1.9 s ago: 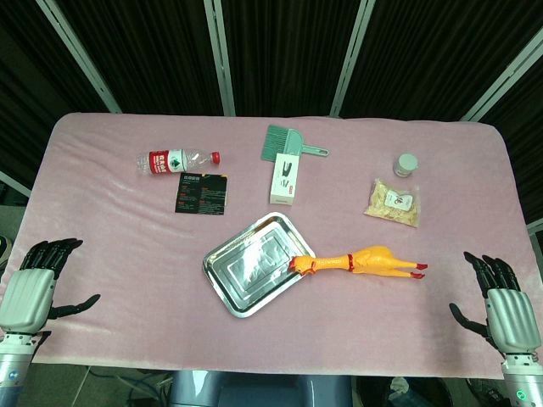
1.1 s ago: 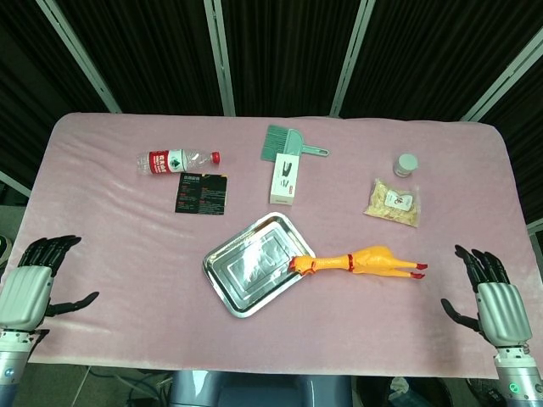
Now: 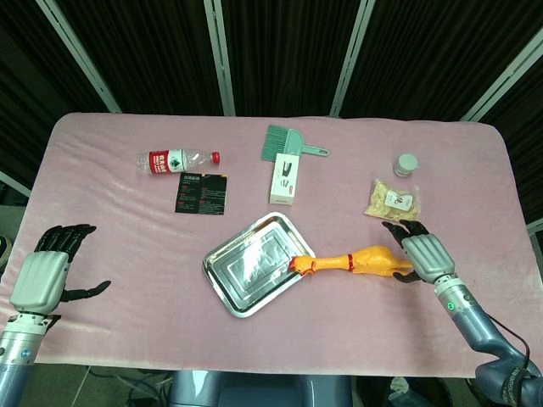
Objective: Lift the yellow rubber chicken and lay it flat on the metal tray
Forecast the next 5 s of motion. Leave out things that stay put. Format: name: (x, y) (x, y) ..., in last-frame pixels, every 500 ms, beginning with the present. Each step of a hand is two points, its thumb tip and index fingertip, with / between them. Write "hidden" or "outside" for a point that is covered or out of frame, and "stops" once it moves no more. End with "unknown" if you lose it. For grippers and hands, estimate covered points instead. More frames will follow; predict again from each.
yellow rubber chicken: (360, 263) (360, 263) (360, 263) (357, 260) (350, 260) (334, 259) (315, 242) (305, 230) (296, 229) (288, 230) (283, 230)
left robot hand: (110, 282)/(96, 227) (113, 282)/(99, 228) (113, 282)/(99, 229) (123, 283)/(113, 228) (154, 278)/(155, 223) (201, 270)/(213, 217) (252, 264)/(262, 214) (285, 255)/(289, 210) (294, 248)/(296, 207) (297, 241)/(299, 211) (296, 237)/(297, 213)
right robot hand: (394, 274)/(383, 222) (387, 278)/(375, 236) (389, 276)/(378, 241) (386, 273)/(380, 243) (382, 273)/(377, 244) (368, 272)/(361, 241) (349, 257)/(344, 225) (339, 245)/(337, 214) (331, 245)/(329, 213) (325, 247)/(323, 214) (321, 248)/(319, 216)

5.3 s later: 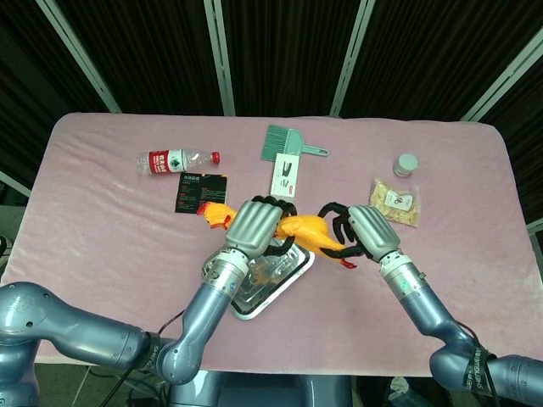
yellow rubber chicken: (282, 231) (284, 228) (279, 228) (277, 229) (278, 228) (285, 226) (279, 228) (278, 226) (283, 226) (289, 229) (278, 243)
left robot hand: (294, 237)/(295, 214) (291, 242)/(297, 203) (293, 240)/(297, 210) (293, 239)/(296, 212) (292, 239)/(294, 210) (287, 241)/(294, 202) (287, 237)/(293, 214) (285, 234)/(292, 207) (277, 237)/(288, 188) (255, 241)/(264, 183) (201, 240)/(202, 179)
right robot hand: (320, 248)/(318, 217) (323, 246)/(320, 213) (319, 247)/(315, 214) (317, 247)/(314, 215) (318, 247)/(315, 215) (324, 246)/(320, 212) (319, 248)/(316, 215) (317, 247)/(315, 214) (323, 246)/(320, 213) (328, 247)/(324, 214) (315, 257)/(309, 227)

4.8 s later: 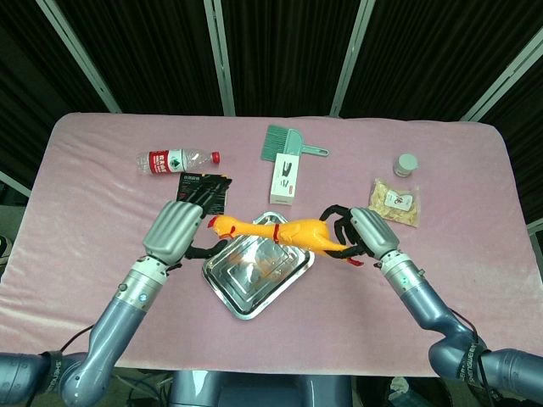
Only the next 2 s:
yellow rubber chicken: (288, 235) (265, 254) stops
left robot hand: (227, 241)/(232, 180) (162, 238)/(157, 179) (144, 240)/(136, 183) (138, 237)/(127, 181) (112, 245)/(105, 198)
right robot hand: (325, 251)/(321, 220) (300, 265)/(292, 237) (294, 269)/(287, 242) (305, 268)/(293, 216) (380, 240)/(384, 194)

